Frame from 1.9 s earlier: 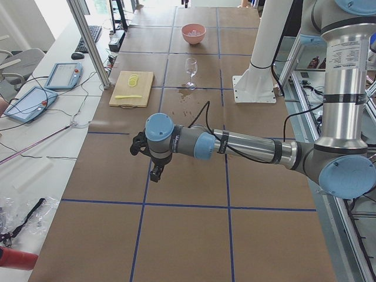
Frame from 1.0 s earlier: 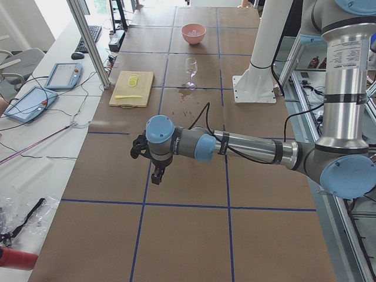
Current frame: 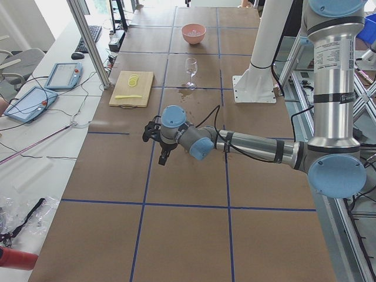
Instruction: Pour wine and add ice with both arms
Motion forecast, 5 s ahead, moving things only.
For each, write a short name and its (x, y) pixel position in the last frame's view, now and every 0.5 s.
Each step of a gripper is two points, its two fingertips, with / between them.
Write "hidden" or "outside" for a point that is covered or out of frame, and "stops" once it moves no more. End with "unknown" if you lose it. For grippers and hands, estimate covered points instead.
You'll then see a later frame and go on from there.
steel jigger: hidden hidden hidden (187, 143) (187, 143) (187, 143) (187, 143) (187, 143) (186, 140) (185, 137) (184, 126)
robot's left gripper: (164, 161)/(170, 145) (174, 149)/(181, 134) (189, 150)/(194, 136) (205, 148)/(208, 134) (204, 148)/(203, 135) (192, 152)/(191, 138) (189, 148)/(188, 135) (186, 150)/(185, 138) (185, 152)/(184, 142) (182, 146)/(182, 143) (182, 131)/(182, 127)

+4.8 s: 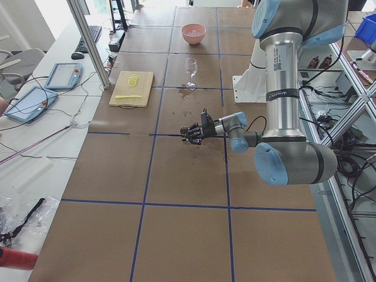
steel jigger: (184, 135) (184, 111) (186, 94) (188, 77) (190, 67) (194, 64) (195, 62) (193, 62) (191, 61) stops
robot's left gripper: (182, 139)/(182, 136) (181, 115)/(182, 112) (181, 91)/(182, 88) (184, 80)/(184, 77) (188, 71)/(189, 69) (190, 66)/(192, 64) (191, 65)/(193, 64) (190, 64)/(191, 64) (186, 63)/(188, 64) (185, 64)/(186, 65) (184, 64)/(186, 67)

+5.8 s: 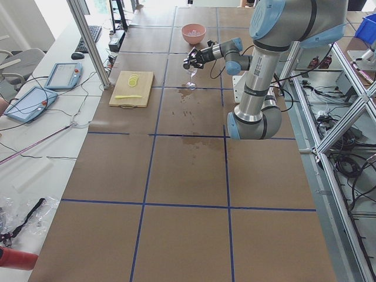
steel jigger: (190, 58) (187, 63) (185, 68) (182, 73) (181, 92) (180, 112) (179, 128) (178, 138) (180, 142) (181, 146) (182, 147)
robot's left gripper: (184, 62)/(186, 65) (182, 61)/(184, 64) (179, 65)/(181, 67) (177, 75)/(179, 75) (177, 90)/(179, 88) (178, 112)/(179, 109) (176, 133)/(177, 130) (175, 146)/(175, 143) (176, 150)/(176, 147) (178, 151)/(178, 147) (179, 151)/(179, 148)
robot's right gripper: (192, 7)/(190, 7) (192, 7)/(190, 7) (191, 11)/(189, 11) (190, 13)/(189, 13) (189, 16)/(188, 15) stops

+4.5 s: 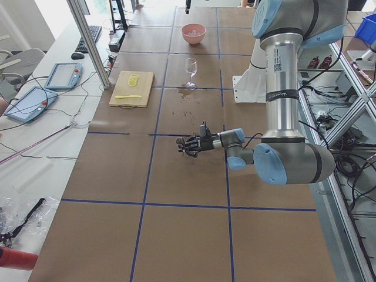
robot's left gripper: (178, 151)/(178, 148) (179, 151)/(179, 148) (180, 152)/(180, 148) (182, 153)/(182, 144) (185, 155)/(187, 142) (195, 157)/(199, 144) (199, 159)/(205, 148) (192, 165)/(201, 153) (193, 165)/(203, 153) stops
robot's right gripper: (188, 17)/(187, 15) (188, 16)/(187, 15) (188, 16)/(187, 15) (188, 16)/(187, 15) (188, 16)/(187, 15) (188, 16)/(187, 15) (190, 22)/(190, 20) (195, 31)/(196, 28) (197, 36)/(198, 31) (196, 38)/(197, 34) (195, 36)/(195, 34)

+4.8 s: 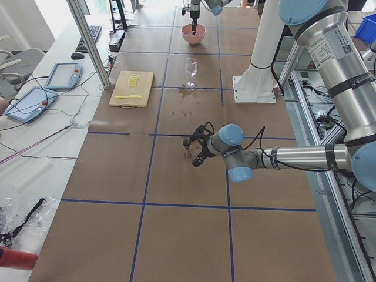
clear ice cube: (193, 33) (191, 30) (189, 27) (190, 36) (191, 48) (192, 60) (192, 64) (191, 68) stops
robot's left gripper: (194, 163)/(204, 150) (192, 170)/(202, 156) (186, 183)/(193, 167) (173, 185)/(180, 168) (151, 182)/(160, 166) (147, 181)/(158, 165) (145, 186)/(157, 170) (145, 187)/(157, 170) (147, 190)/(159, 173) (147, 190)/(160, 174) (150, 191)/(162, 174)
robot's right gripper: (195, 37)/(196, 35) (194, 33)/(194, 32) (190, 28)/(190, 28) (189, 35)/(189, 35) (192, 51)/(193, 51) (193, 60)/(194, 60) (192, 61)/(194, 60) (191, 59)/(194, 57) (186, 44)/(190, 41) (181, 26)/(182, 21) (181, 11)/(181, 6)

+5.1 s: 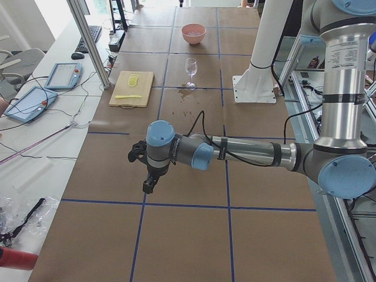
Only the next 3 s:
robot's left gripper: (151, 191)/(163, 175) (153, 194)/(165, 177) (152, 193)/(165, 177) (164, 202)/(174, 184) (175, 201)/(182, 181) (175, 198)/(181, 178) (173, 197)/(180, 177)

